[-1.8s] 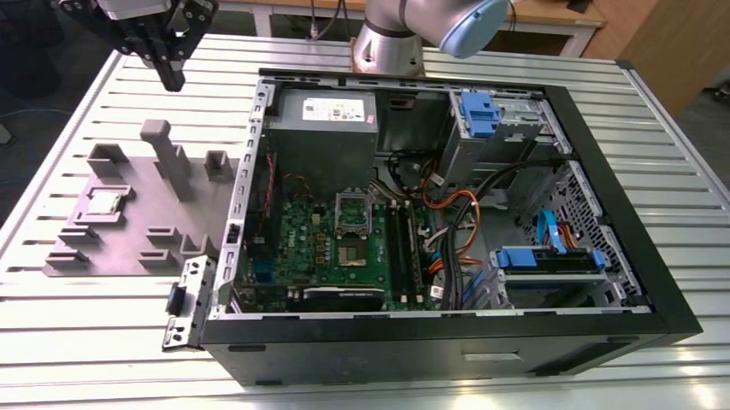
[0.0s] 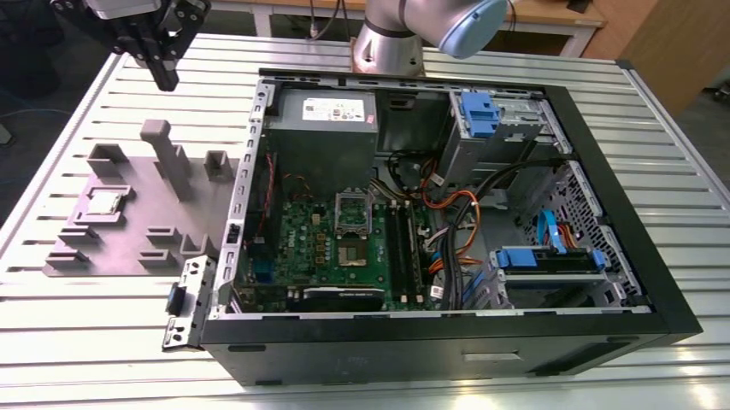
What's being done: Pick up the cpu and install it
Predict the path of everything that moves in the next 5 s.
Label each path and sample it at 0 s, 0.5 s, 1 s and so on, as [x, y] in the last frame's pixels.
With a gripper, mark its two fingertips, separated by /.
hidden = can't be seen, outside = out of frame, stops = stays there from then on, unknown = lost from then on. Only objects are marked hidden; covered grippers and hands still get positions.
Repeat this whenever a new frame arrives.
gripper: [176, 93]/[172, 93] [174, 93]/[170, 93] [167, 93]/[163, 93] [160, 93]/[156, 93] [156, 93]/[152, 93] [151, 93]/[147, 93] stops

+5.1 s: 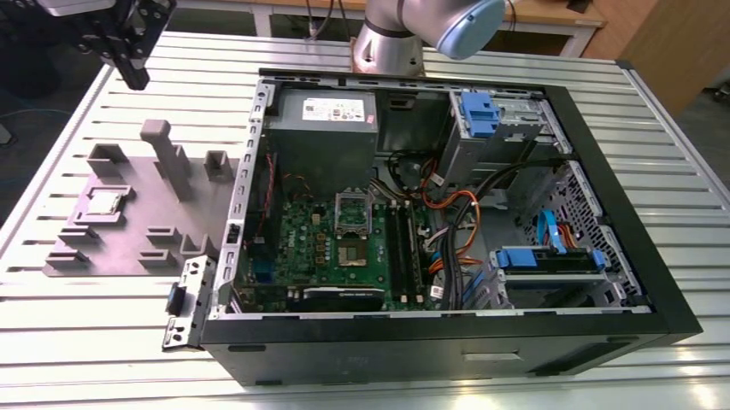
gripper: [147, 93]/[143, 93] [143, 93]/[139, 93] [135, 93]/[131, 93] [122, 95]/[118, 94] [109, 95]/[105, 94] [90, 94]/[86, 94] [67, 94]/[63, 94] [47, 94]/[43, 94] [36, 94]/[32, 94] stops

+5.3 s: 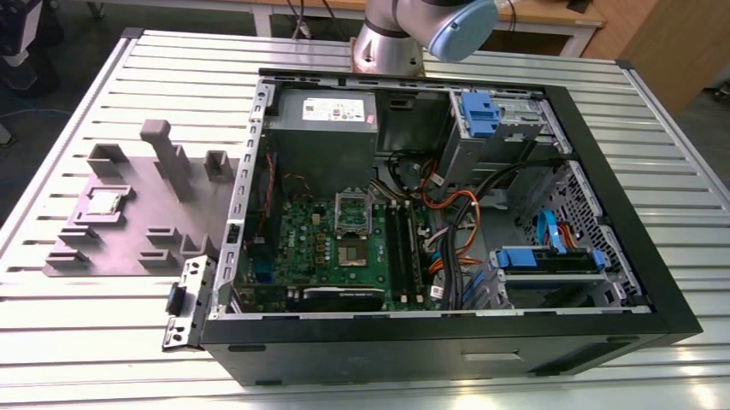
gripper: [35, 94]/[30, 94] [41, 94]/[24, 93] [49, 94]/[15, 92] [54, 94]/[8, 92] [59, 99]/[6, 98] [60, 105]/[8, 104] [63, 111]/[12, 110] [63, 115]/[12, 113] [66, 121]/[15, 121] stops

